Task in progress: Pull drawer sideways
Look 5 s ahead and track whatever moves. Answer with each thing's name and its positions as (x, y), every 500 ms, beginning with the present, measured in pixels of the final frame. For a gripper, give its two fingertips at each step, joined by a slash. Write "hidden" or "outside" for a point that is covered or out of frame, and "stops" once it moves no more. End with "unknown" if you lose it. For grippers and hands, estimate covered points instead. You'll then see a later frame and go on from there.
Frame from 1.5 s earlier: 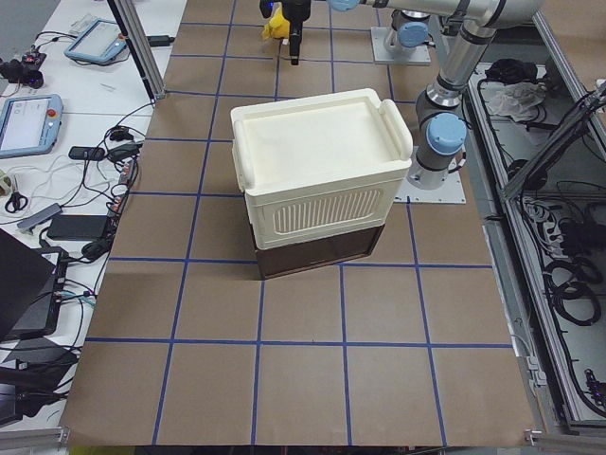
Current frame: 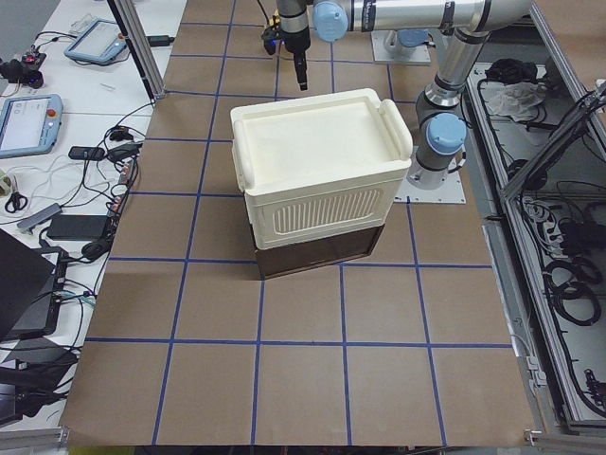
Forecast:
black two-finger gripper: (304, 90)/(303, 85) (302, 102)/(301, 97) (300, 114)/(300, 108) (298, 125)/(298, 120) (299, 142)/(299, 136) (299, 159)/(299, 152) (299, 163)/(299, 157) (299, 161)/(299, 157) (298, 160)/(298, 156) (298, 157)/(298, 153) (298, 153)/(298, 150)

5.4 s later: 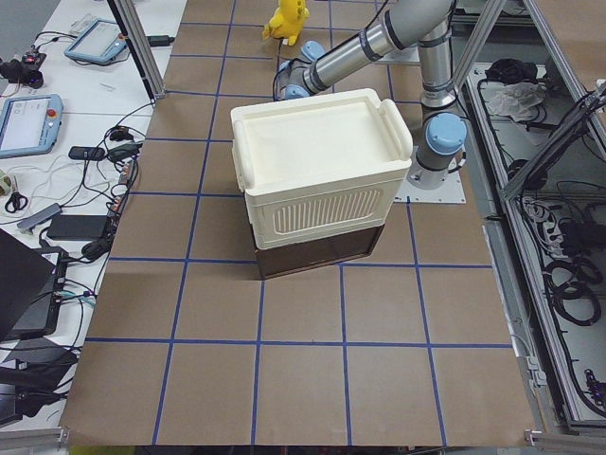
black two-finger gripper: (297, 151)/(297, 147) (297, 148)/(297, 145) (297, 146)/(297, 143) (296, 145)/(296, 141) (296, 145)/(296, 140) (296, 145)/(296, 138) (296, 137)/(296, 131) (295, 109)/(295, 104) (296, 83)/(296, 78) (297, 73)/(296, 69) (294, 69)/(293, 65)

